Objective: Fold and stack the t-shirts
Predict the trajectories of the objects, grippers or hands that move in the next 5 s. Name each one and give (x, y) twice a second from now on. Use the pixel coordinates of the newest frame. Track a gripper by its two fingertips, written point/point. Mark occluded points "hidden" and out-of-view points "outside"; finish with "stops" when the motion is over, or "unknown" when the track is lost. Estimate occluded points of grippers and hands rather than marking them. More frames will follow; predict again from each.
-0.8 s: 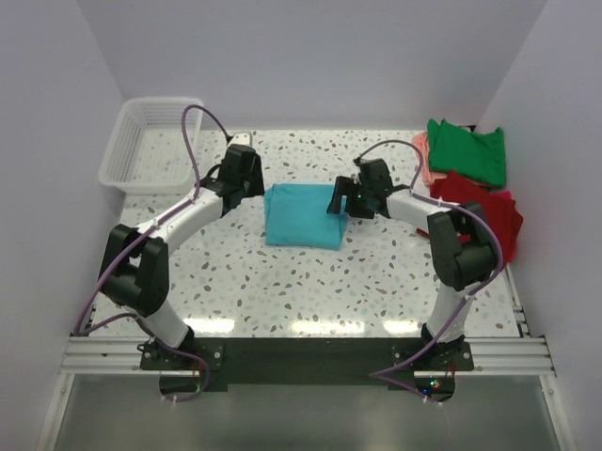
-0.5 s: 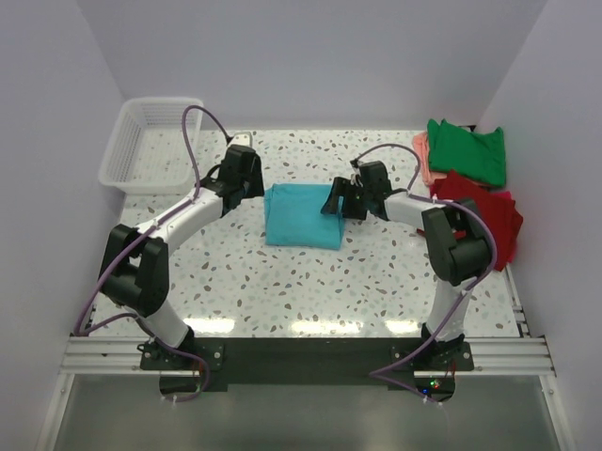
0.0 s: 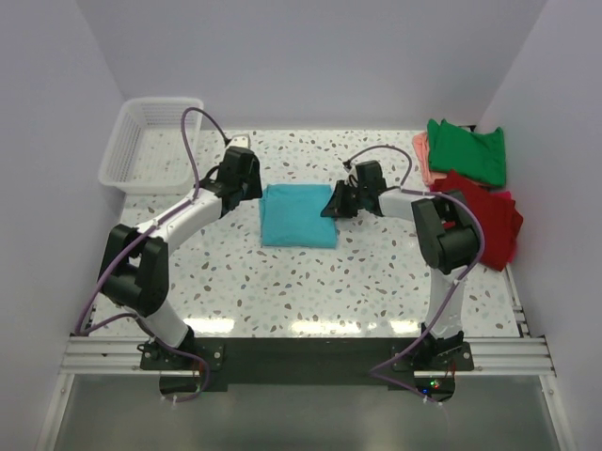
folded teal t-shirt: (299, 216) (325, 207) (384, 199) (434, 197) (452, 201) (464, 207) (470, 209) (471, 209) stops
robot's right gripper: (322, 215)/(323, 215) (340, 209)/(340, 209) (404, 184)/(404, 184) (459, 179)/(459, 179) (489, 190)/(489, 190) (495, 209)/(495, 209) (505, 220)/(505, 220) (498, 221)/(517, 224) (475, 191)/(496, 195) (413, 188)/(434, 193) (368, 203)/(386, 205)

